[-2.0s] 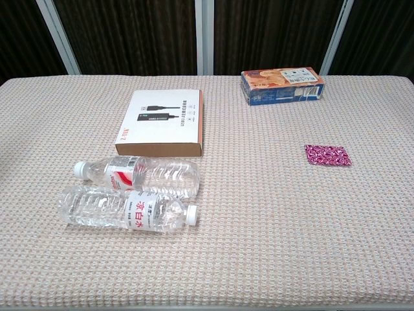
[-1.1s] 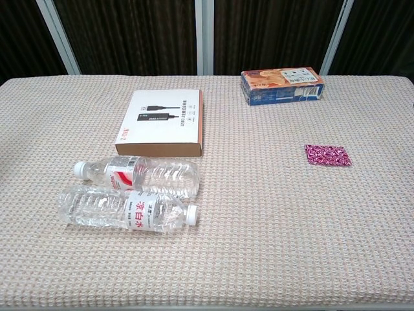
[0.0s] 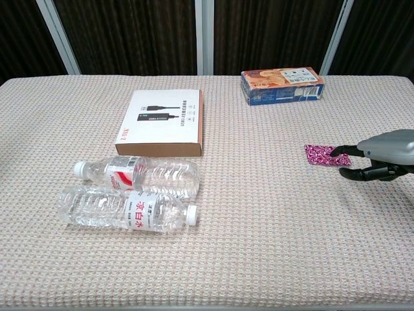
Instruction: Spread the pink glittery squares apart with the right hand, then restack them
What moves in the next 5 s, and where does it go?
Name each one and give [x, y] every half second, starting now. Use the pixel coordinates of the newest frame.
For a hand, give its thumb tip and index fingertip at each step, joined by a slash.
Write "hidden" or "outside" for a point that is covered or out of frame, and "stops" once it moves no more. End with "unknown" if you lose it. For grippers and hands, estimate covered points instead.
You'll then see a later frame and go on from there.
pink glittery square: [328, 155] [328, 155] [325, 151] [325, 146] [322, 139] [321, 137] [322, 134] [322, 134] [322, 134] [322, 130] [321, 130]
pink glittery square: [328, 155] [328, 155] [327, 154] [327, 152] [325, 149] [325, 147] stops
right robot hand: [340, 171]/[331, 155] [337, 174]/[329, 160] [333, 168]/[327, 156] [332, 164]/[326, 150] [327, 153]/[323, 141] [323, 149]/[320, 139] [323, 140]/[321, 132] [322, 141]/[318, 133] [329, 148]/[329, 144] [326, 145]/[327, 141] [324, 141]/[327, 137]

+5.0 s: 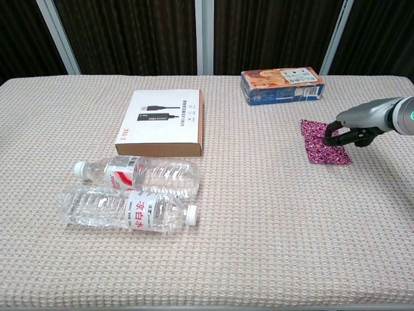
pink glittery square: [325, 144] [325, 144] [325, 146] [343, 147] [363, 150] [372, 150] stops
right robot hand: [324, 141]/[327, 137] [324, 135]/[323, 130] [316, 148]/[314, 139] [331, 150]/[331, 145] [351, 153]/[352, 149] [363, 148]/[365, 145] [355, 116]/[361, 95] [389, 137]/[382, 98] [400, 153]/[387, 125] [364, 161]/[358, 136] [337, 163]/[341, 141]

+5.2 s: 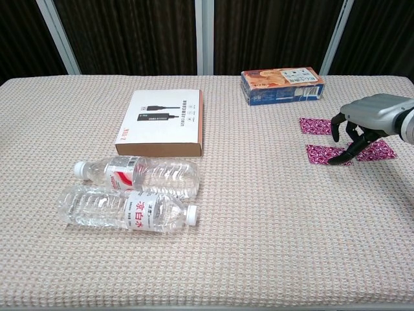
pink glittery square: [329, 155] [329, 155] [329, 155] [329, 155] [329, 155] [329, 155] [330, 157] [330, 157] [331, 157] [332, 144] [332, 128]
right robot hand: [329, 162]/[336, 141] [328, 161]/[332, 137] [332, 165]/[329, 138] [334, 168]/[327, 140] [332, 170]/[324, 143] [342, 169]/[327, 145] [347, 169]/[330, 146] [348, 169]/[330, 147] [349, 167]/[332, 146] [350, 153]/[334, 133] [349, 137]/[335, 117]

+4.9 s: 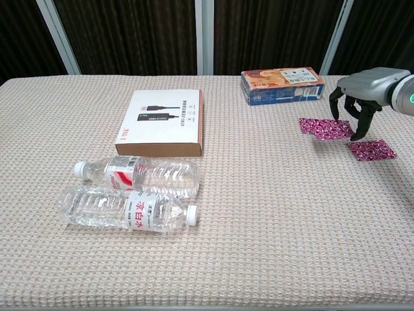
pink glittery square: [333, 130] [321, 116] [317, 120] [317, 123] stops
right robot hand: [351, 139]/[336, 119] [338, 125]/[325, 105] [333, 128]/[321, 110] [333, 131]/[322, 113] [334, 133]/[325, 115] [330, 132]/[322, 113] [328, 128]/[321, 108] [375, 132]/[365, 107] [402, 148]/[390, 122] [393, 156]/[375, 131] [383, 161]/[364, 135]

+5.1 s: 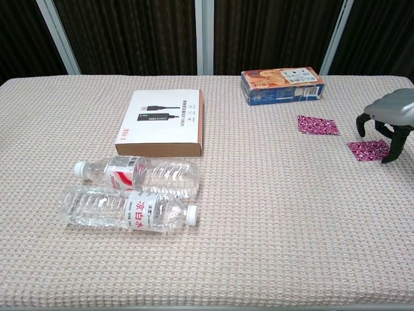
pink glittery square: [372, 150] [372, 150] [372, 151] [372, 152] [373, 151] [364, 137] [340, 119] [322, 117] [320, 121] [318, 126] [318, 126]
right robot hand: [382, 161]/[362, 136] [383, 163]/[362, 139] [387, 162]/[364, 141] [387, 163]/[365, 142] [387, 160]/[366, 141] [378, 147]/[359, 127] [350, 129]/[337, 108] [331, 127]/[320, 107] [330, 130]/[319, 112] [326, 129]/[317, 109] [319, 118]/[320, 97]

